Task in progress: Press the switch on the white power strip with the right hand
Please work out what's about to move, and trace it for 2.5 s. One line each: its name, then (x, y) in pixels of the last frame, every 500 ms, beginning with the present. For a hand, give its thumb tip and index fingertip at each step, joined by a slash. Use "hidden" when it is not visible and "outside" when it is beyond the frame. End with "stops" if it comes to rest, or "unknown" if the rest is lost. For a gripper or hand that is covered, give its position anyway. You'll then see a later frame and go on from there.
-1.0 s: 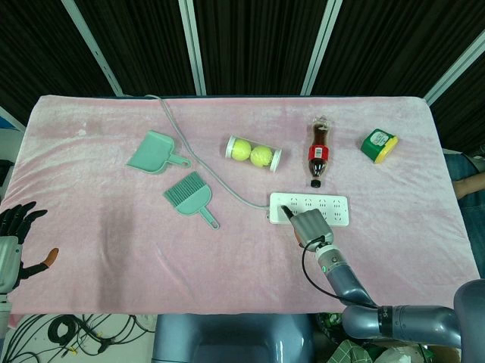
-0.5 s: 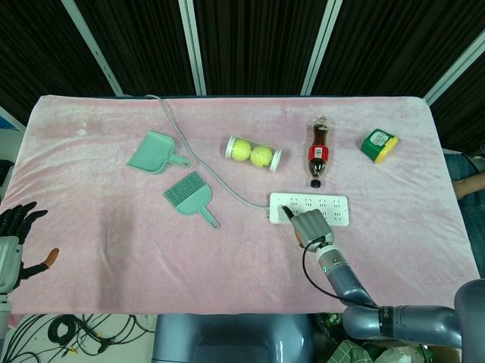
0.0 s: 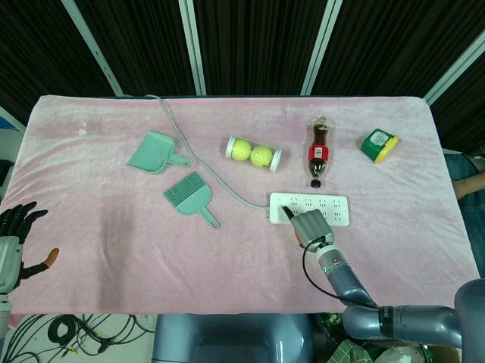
right robot hand: (296, 228)/(283, 206) (295, 228)/(282, 208) (295, 228)/(283, 208) (302, 222)/(292, 193) (348, 224)/(348, 171) (416, 250)/(426, 197)

